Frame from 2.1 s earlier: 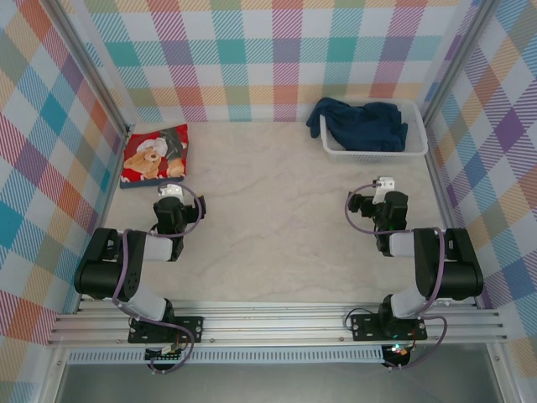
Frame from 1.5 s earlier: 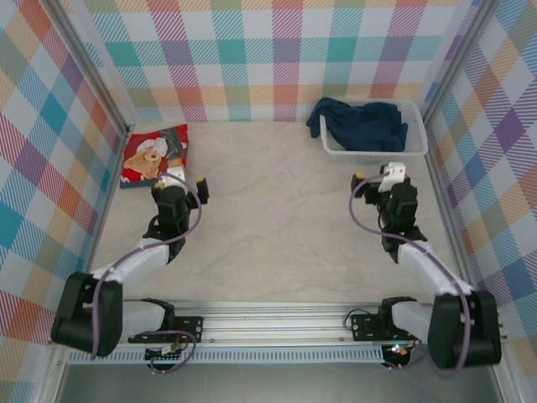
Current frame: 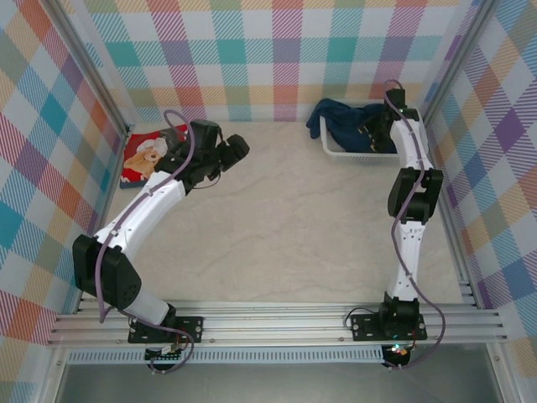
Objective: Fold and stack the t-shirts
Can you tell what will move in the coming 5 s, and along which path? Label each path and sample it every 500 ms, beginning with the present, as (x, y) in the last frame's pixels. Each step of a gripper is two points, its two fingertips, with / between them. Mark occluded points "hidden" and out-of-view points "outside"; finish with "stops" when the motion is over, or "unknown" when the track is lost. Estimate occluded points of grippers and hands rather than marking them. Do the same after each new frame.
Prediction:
navy blue t-shirt: (360, 125) (360, 125) (356, 124) (350, 123) (340, 116) (308, 145) (268, 227) (282, 225) (286, 225) stops
robot's left gripper: (222, 164)/(242, 148) (208, 167)/(229, 151) (202, 168)/(222, 152) (204, 168)/(224, 152) (205, 167)/(226, 152) (191, 156)/(214, 140) (198, 179)/(220, 167) (214, 226)/(235, 219) (234, 236)/(253, 230) (268, 229)/(285, 232) (271, 234)/(271, 234)
robot's right gripper: (363, 132)/(372, 145) (364, 139)/(364, 140) (365, 104)/(365, 104) (344, 118)/(344, 118) (348, 37)/(348, 37) (277, 82)/(277, 82) (285, 198)/(285, 198) (337, 218)/(337, 218) (337, 221)/(352, 228) (337, 246)/(348, 252) (334, 247)/(345, 254)

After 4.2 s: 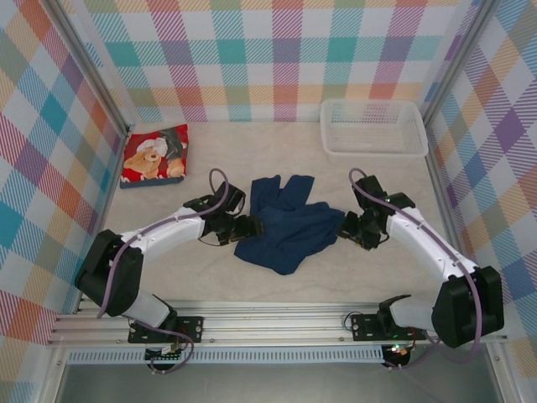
navy blue t-shirt: (287, 225) (287, 224) (282, 220) (263, 201) (274, 175) (274, 176) (258, 217) stops
robot's left gripper: (238, 238)/(258, 233) (265, 237)/(282, 241) (266, 223)/(266, 223) (257, 145)/(258, 145) (275, 95)/(275, 95) (191, 199)/(208, 194) (218, 243)/(233, 236) (296, 201)/(313, 197) (317, 212)/(330, 209) (321, 205)/(321, 205) (313, 185)/(313, 185)
robot's right gripper: (342, 236)/(355, 243) (334, 244)/(345, 251) (334, 247)/(345, 253) (318, 233)/(329, 239) (321, 222)/(333, 228) (327, 225)/(339, 232) (318, 221)/(328, 228) (344, 207)/(353, 215) (361, 227)/(371, 236) (360, 232)/(371, 240) (359, 232)/(369, 239)

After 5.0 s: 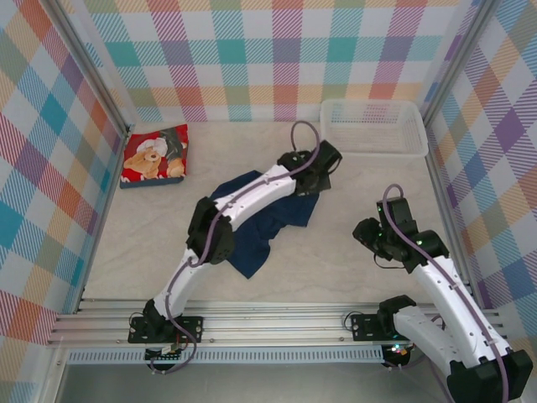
navy blue t-shirt: (255, 214) (260, 177) (266, 140) (235, 175) (226, 194) stops
robot's left gripper: (313, 184)/(313, 184) (285, 65)/(285, 65) (234, 17)/(234, 17) (173, 105)/(173, 104) (144, 224)/(144, 224) (144, 217)/(144, 217) (146, 211)/(146, 211) (148, 204)/(148, 204) (148, 203)/(149, 203) (150, 201)/(150, 201) (152, 195)/(152, 195)
robot's right gripper: (359, 232)/(369, 239) (342, 222)/(351, 229) (331, 217)/(340, 223) (307, 211)/(317, 218) (279, 184)/(288, 189) (271, 165)/(280, 170) (267, 170)/(275, 174) (282, 168)/(292, 175) (278, 182)/(284, 192) (281, 194)/(284, 200) (287, 185)/(287, 185)

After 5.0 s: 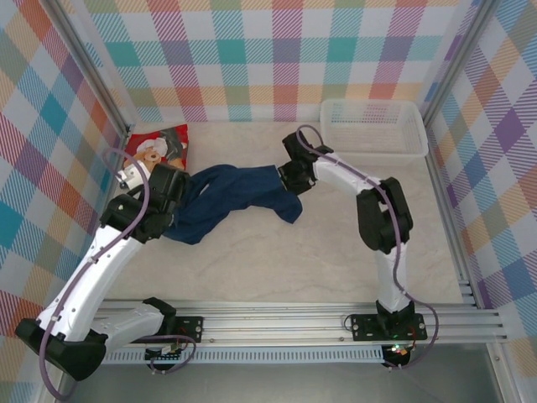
navy blue t-shirt: (225, 196) (224, 185) (224, 174) (228, 169) (253, 193) (255, 199) (253, 200) (253, 200) (247, 204) (243, 207) (243, 207)
white plastic basket: (373, 130) (373, 130) (373, 130) (373, 130) (373, 130) (373, 130) (373, 130) (376, 129) (387, 129) (391, 130) (391, 130)
robot's left gripper: (152, 196)/(152, 195) (146, 129)/(147, 129) (75, 85)/(75, 85) (30, 24)/(31, 24) (185, 56)/(190, 54) (192, 123)/(210, 112) (200, 215)/(212, 206) (215, 225)/(224, 217) (191, 237)/(201, 228) (186, 210)/(198, 200) (182, 227)/(193, 219)
robot's right gripper: (286, 186)/(286, 186) (313, 123)/(313, 123) (380, 88)/(380, 88) (409, 78)/(409, 78) (338, 86)/(348, 92) (320, 143)/(340, 153) (326, 200)/(342, 207) (305, 155)/(315, 160) (319, 140)/(329, 145) (301, 171)/(313, 176) (312, 210)/(323, 214)

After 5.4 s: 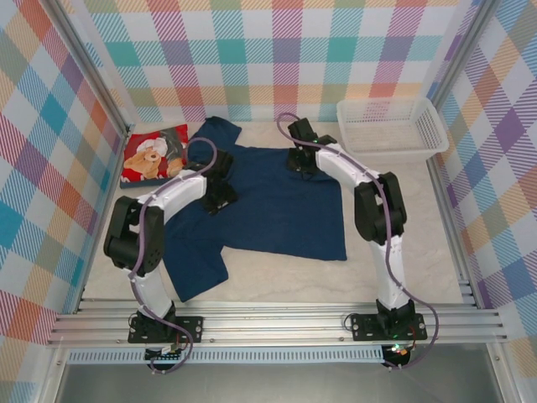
navy blue t-shirt: (243, 207) (243, 207) (244, 206) (245, 205) (245, 205) (245, 204) (248, 203) (248, 203) (250, 204) (256, 204) (256, 204)
robot's left gripper: (219, 210)/(230, 203) (233, 214)/(243, 207) (233, 216)/(243, 209) (232, 216)/(242, 210) (232, 217)/(241, 211) (233, 216)/(242, 211) (234, 198)/(247, 190) (189, 219)/(201, 211) (192, 222)/(204, 214) (193, 220)/(207, 212) (177, 288)/(189, 281)
robot's right gripper: (293, 165)/(304, 167) (290, 169)/(299, 169) (296, 172)/(300, 172) (303, 167)/(303, 167) (315, 156)/(315, 156) (328, 136)/(328, 136) (328, 134)/(344, 137) (324, 212)/(336, 218) (340, 242)/(350, 248) (351, 246)/(362, 254) (349, 247)/(363, 256)

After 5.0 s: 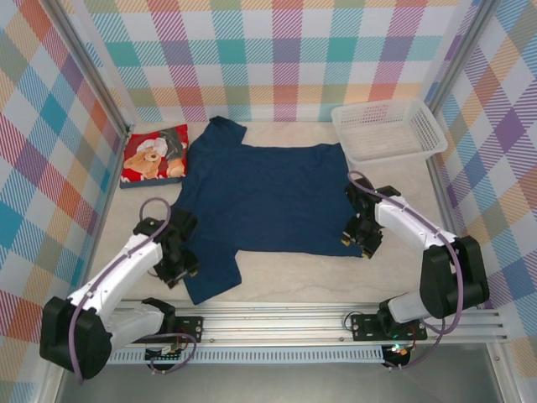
navy blue t-shirt: (256, 204) (256, 204) (256, 203) (257, 202) (257, 201) (258, 200) (262, 200) (266, 203) (270, 207) stops
robot's left gripper: (178, 282)/(190, 275) (187, 307)/(198, 298) (197, 301)/(197, 301) (194, 269)/(195, 269) (193, 268)/(194, 268) (192, 261)/(192, 261) (176, 248)/(176, 248) (175, 249)/(176, 249) (197, 212)/(197, 212) (200, 186)/(201, 186) (200, 176)/(200, 176)
robot's right gripper: (349, 244)/(363, 253) (348, 249)/(362, 258) (347, 248)/(361, 257) (359, 253)/(370, 262) (357, 251)/(364, 260) (361, 255)/(361, 255) (367, 260)/(367, 260) (379, 268)/(379, 268) (370, 235)/(370, 235) (369, 221)/(369, 221) (367, 214)/(367, 214)

